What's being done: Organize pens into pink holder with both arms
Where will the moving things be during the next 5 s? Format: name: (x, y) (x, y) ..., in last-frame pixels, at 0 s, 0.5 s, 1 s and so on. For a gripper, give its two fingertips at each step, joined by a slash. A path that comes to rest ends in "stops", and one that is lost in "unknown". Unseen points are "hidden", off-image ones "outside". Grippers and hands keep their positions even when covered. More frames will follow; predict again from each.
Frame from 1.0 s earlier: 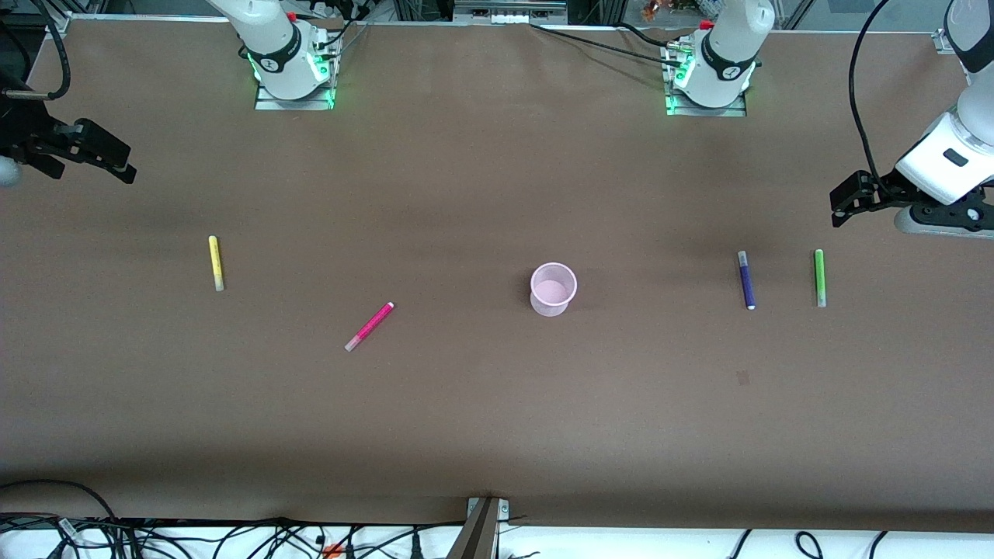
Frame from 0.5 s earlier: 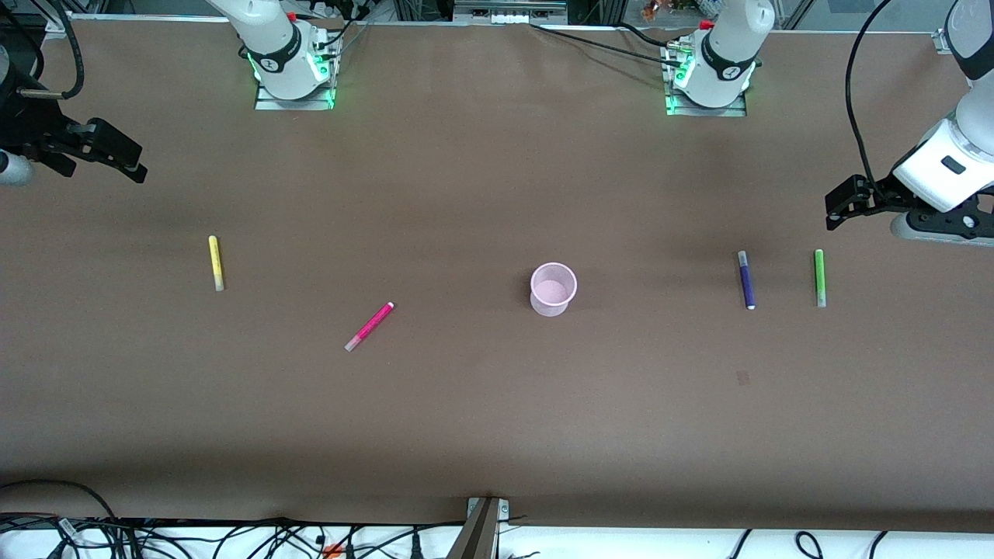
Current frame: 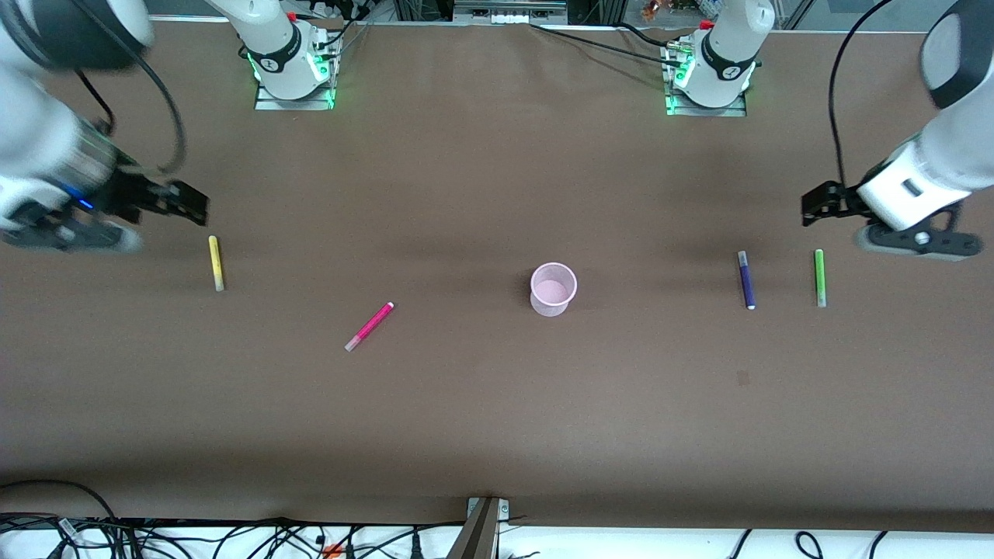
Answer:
pink pen: (370, 326) (370, 326) (370, 326) (370, 326) (389, 318) (433, 301) (505, 266) (539, 263) (553, 273) (556, 280) (556, 283)
purple pen: (745, 279) (745, 279) (745, 279) (745, 279) (745, 279) (745, 278) (750, 272) (771, 259) (785, 247) (763, 264) (705, 276)
robot's left gripper: (806, 221)/(865, 228) (747, 268)/(795, 274) (737, 283)/(780, 286) (731, 302)/(768, 304) (744, 307)/(756, 308) (742, 305)/(751, 306) (747, 301)/(755, 302) (766, 295)/(775, 296) (779, 281)/(790, 282) (753, 293)/(762, 297) (682, 300)/(688, 308)
robot's right gripper: (140, 218)/(201, 221) (273, 276)/(319, 290) (364, 301)/(395, 325) (373, 302)/(395, 321) (383, 313)/(389, 318) (442, 288)/(447, 294) (521, 250)/(525, 257) (561, 241)/(564, 250) (572, 256)/(575, 264) (570, 262)/(572, 270) (566, 263)/(570, 275)

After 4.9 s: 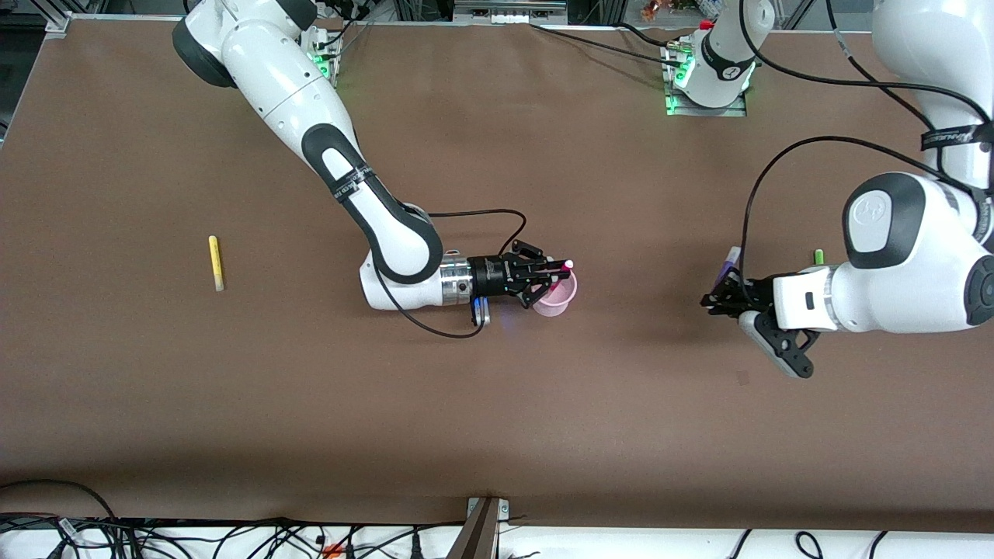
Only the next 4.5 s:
purple pen: (724, 275) (659, 279) (576, 300) (551, 293) stops
robot's left gripper: (702, 301)/(708, 308) (639, 296)/(642, 305) (551, 302)/(553, 312) (528, 289)/(527, 299) (532, 284)/(531, 293) (542, 273)/(543, 309) (576, 253)/(594, 299) (667, 220)/(710, 257) (777, 224)/(844, 244) (866, 187)/(936, 195)
robot's right gripper: (568, 264)/(570, 272) (555, 264)/(563, 299) (470, 285)/(490, 318) (332, 300)/(363, 320) (230, 288)/(276, 297) (151, 236)/(207, 238) (132, 208)/(191, 207) (119, 190)/(180, 188) (118, 186)/(181, 183) (111, 185)/(175, 183)

